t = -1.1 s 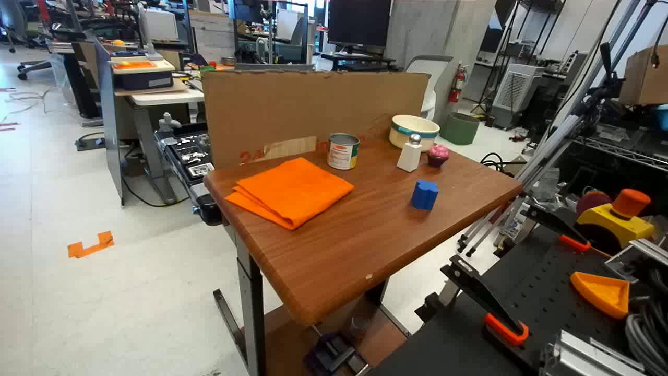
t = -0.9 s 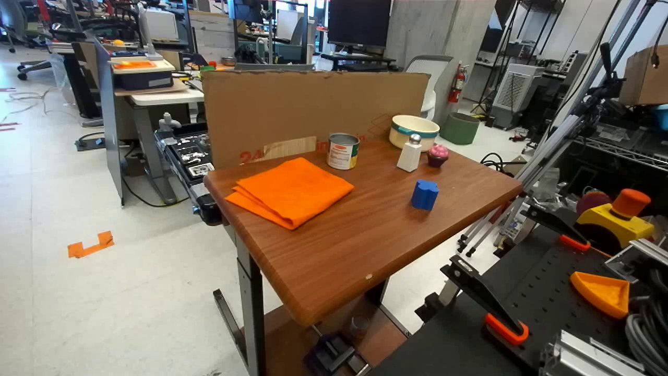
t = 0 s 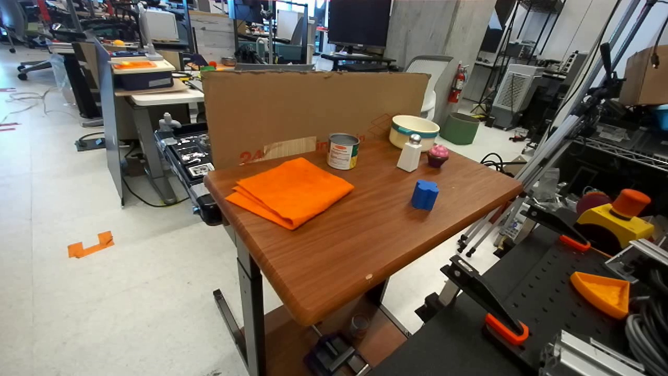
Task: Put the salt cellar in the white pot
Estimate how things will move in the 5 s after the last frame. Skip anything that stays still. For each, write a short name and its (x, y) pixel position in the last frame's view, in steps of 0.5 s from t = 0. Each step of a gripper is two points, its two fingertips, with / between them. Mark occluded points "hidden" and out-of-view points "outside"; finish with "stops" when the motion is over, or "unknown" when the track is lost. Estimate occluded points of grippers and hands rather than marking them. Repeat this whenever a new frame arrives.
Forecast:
white salt shaker: (410, 154) (410, 154) (410, 154) (410, 154) (410, 154) (410, 154) (410, 154) (406, 145) (406, 106) (423, 69) (431, 63)
gripper: outside outside (480, 36)/(453, 35) (451, 80)/(426, 83) (435, 112)/(411, 120) (429, 129)/(407, 139) (424, 140)/(405, 152) (414, 151)/(406, 157) (410, 102)/(401, 105) (435, 65)/(424, 65) (440, 61)/(430, 61)

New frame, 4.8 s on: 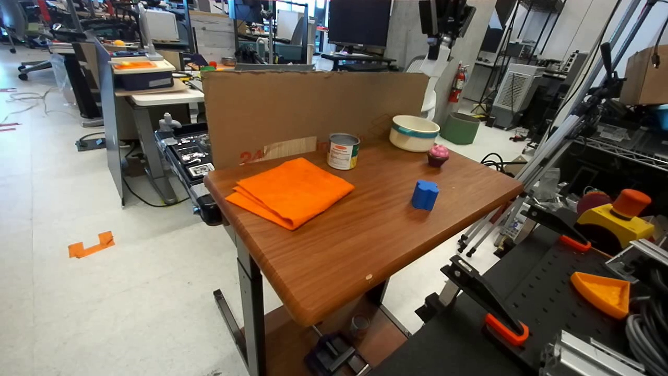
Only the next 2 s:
white salt shaker: (436, 59) (424, 71) (420, 100) (418, 115) (417, 124)
gripper: (444, 60)/(434, 59) (430, 70)/(421, 70) (428, 101)/(419, 103) (424, 112)/(415, 114) (425, 118)/(415, 121)

